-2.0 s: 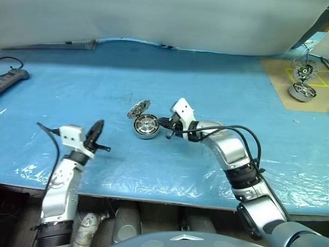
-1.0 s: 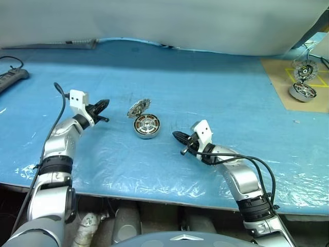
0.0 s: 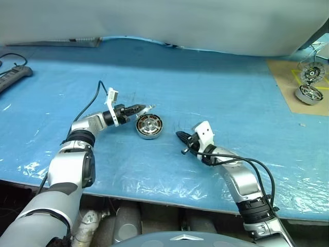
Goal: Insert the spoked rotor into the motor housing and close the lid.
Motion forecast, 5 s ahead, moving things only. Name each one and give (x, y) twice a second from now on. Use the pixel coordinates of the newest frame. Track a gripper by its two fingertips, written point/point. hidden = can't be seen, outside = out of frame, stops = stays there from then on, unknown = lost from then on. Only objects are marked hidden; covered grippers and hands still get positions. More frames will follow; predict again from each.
round silver motor lid: (145, 111) (147, 114) (148, 115) (148, 117) (150, 125) (150, 124) (150, 123) (147, 123) stops
left gripper: (146, 106)/(144, 107) (141, 107)/(140, 109) (131, 99)/(131, 101) (149, 99)/(148, 101) (157, 116)/(155, 117) (152, 115)/(151, 116) (142, 126)/(140, 125) (130, 126)/(128, 125) (122, 109)/(121, 108) (130, 116)/(129, 116) (131, 122)/(130, 121)
right gripper: (176, 133)/(177, 131) (177, 133)/(178, 132) (176, 134)/(177, 132) (176, 134)/(177, 133) (174, 133)/(175, 131) (170, 127)/(172, 126) (166, 116)/(168, 115) (150, 125)/(157, 110) (139, 129)/(145, 114) stops

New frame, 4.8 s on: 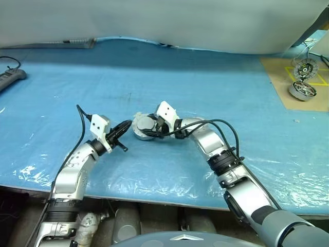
left gripper: (132, 121)/(130, 120) (131, 123)/(130, 122) (130, 124)/(129, 124) (130, 124)/(129, 124) (128, 117)/(127, 117) (132, 112)/(131, 113) (138, 111)/(136, 111) (143, 111)/(141, 110) (145, 111)/(143, 111) stops

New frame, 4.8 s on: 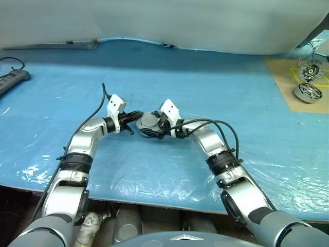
round silver motor housing: (150, 126) (151, 128) (152, 130) (153, 131) (150, 134) (148, 134) (153, 123) (159, 107) (154, 100) (149, 103) (146, 101)
round silver motor lid: (149, 123) (151, 126) (152, 128) (152, 128) (149, 132) (148, 131) (153, 120) (158, 103) (153, 97) (148, 99) (146, 98)
left gripper: (143, 113)/(142, 112) (146, 114)/(144, 114) (148, 115)/(146, 115) (149, 116)/(147, 115) (152, 115)/(150, 114) (151, 113)/(147, 113) (144, 106)/(141, 113) (138, 99)/(137, 112) (145, 96)/(145, 112) (148, 93)/(147, 112) (150, 94)/(147, 110)
right gripper: (140, 130)/(151, 113) (144, 130)/(156, 116) (148, 130)/(161, 120) (153, 134)/(165, 130) (157, 133)/(161, 136) (157, 131)/(160, 136) (161, 120)/(163, 126) (167, 104)/(167, 112) (162, 98)/(163, 106) (158, 100)/(160, 108) (157, 103)/(162, 109)

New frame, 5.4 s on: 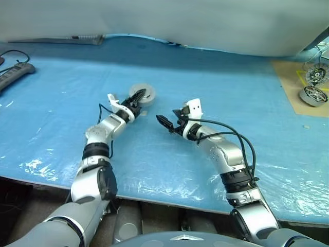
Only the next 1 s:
right gripper: (156, 115)/(172, 111) (161, 120)/(178, 111) (165, 123)/(183, 114)

